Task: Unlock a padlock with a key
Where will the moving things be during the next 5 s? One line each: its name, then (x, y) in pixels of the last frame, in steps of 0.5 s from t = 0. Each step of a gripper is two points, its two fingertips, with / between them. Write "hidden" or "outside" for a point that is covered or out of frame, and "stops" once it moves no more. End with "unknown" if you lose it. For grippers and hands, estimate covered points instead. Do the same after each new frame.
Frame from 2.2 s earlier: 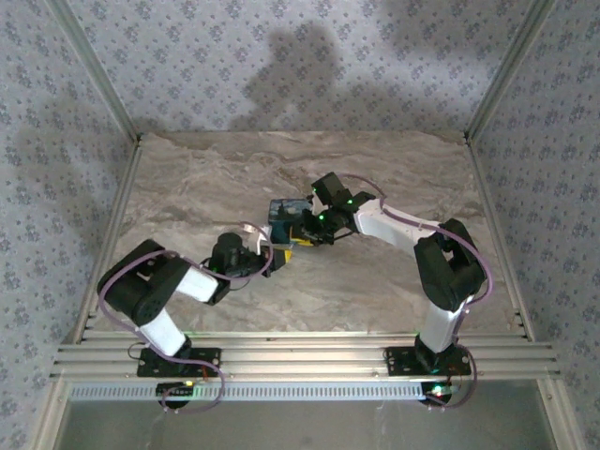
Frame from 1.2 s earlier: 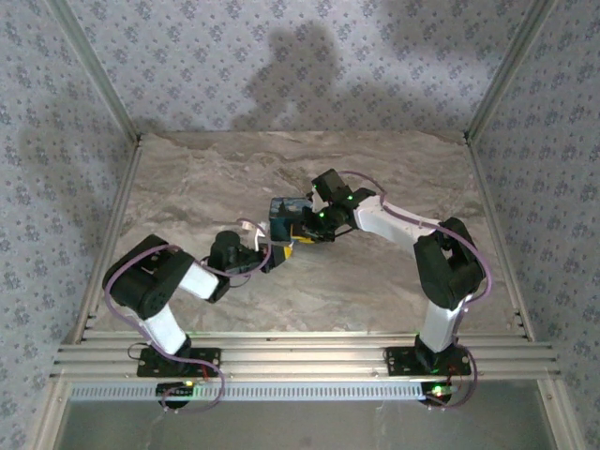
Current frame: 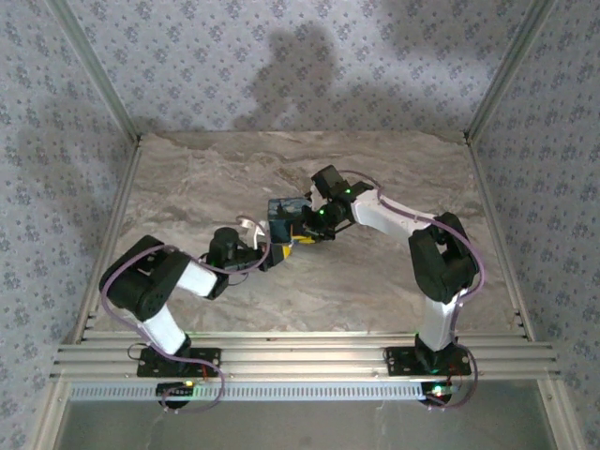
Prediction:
small silver key: (292, 245) (292, 246) (291, 245) (291, 244) (291, 244) (270, 236) (249, 231) (252, 225) (250, 224) (252, 227) (259, 235)
robot's left gripper: (290, 247)/(290, 247) (291, 246)/(291, 246) (290, 246)/(290, 246) (291, 242)/(291, 242) (288, 243)/(289, 243) (266, 237)/(266, 237) (244, 233)/(244, 233) (247, 223)/(247, 223) (246, 222)/(246, 222) (248, 226)/(248, 226) (250, 242)/(254, 244)
robot's right gripper: (292, 236)/(296, 238) (292, 234)/(296, 236) (292, 235)/(296, 236) (294, 239)/(298, 240) (294, 239)/(298, 240) (282, 245)/(295, 248) (270, 222)/(285, 224) (253, 219)/(262, 220) (252, 220)/(255, 221) (254, 222)/(255, 222) (268, 237)/(268, 237)

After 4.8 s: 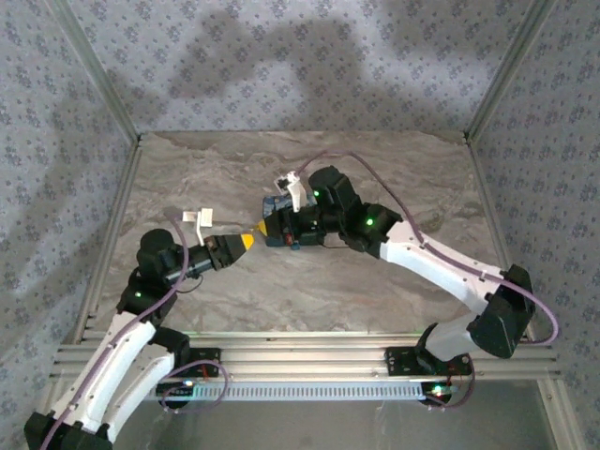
small silver key: (255, 229) (264, 245) (271, 258) (271, 260) (272, 262) (270, 259) (262, 268) (258, 274) (257, 274) (259, 272) (268, 264)
robot's left gripper: (247, 238)/(251, 237) (256, 242)/(258, 247) (268, 252)/(268, 257) (271, 254)/(271, 257) (270, 258)/(270, 258) (267, 257)/(267, 257) (259, 268)/(259, 268) (256, 275)/(256, 275) (255, 275)/(255, 275) (255, 274)/(256, 274) (267, 264)/(267, 264)
robot's right gripper: (259, 223)/(259, 223) (273, 250)/(273, 250) (274, 252)/(274, 252) (273, 253)/(273, 253) (273, 253)/(273, 252) (295, 226)/(308, 220) (292, 256)/(311, 255) (283, 239)/(300, 239) (288, 239)/(299, 239) (291, 238)/(295, 238) (288, 237)/(292, 237)

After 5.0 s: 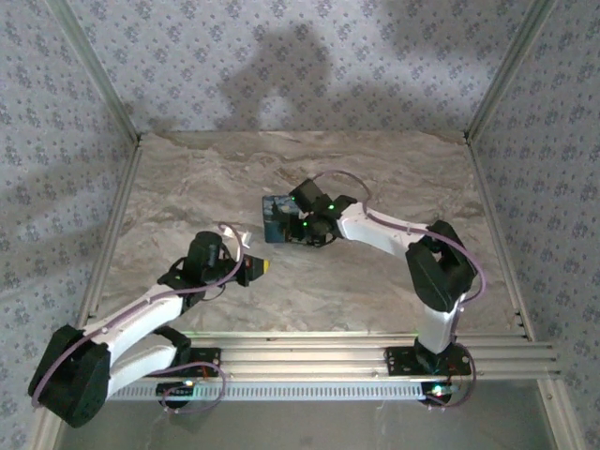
small silver key: (269, 263) (278, 259) (285, 255) (284, 253) (283, 251) (286, 246) (287, 247) (283, 247) stops
robot's left gripper: (268, 263)/(268, 263) (278, 259)/(278, 260) (283, 252)/(283, 253) (282, 249)/(282, 250) (281, 253)/(281, 253) (283, 248)/(283, 248) (285, 248)/(285, 248) (281, 248)/(282, 248) stops

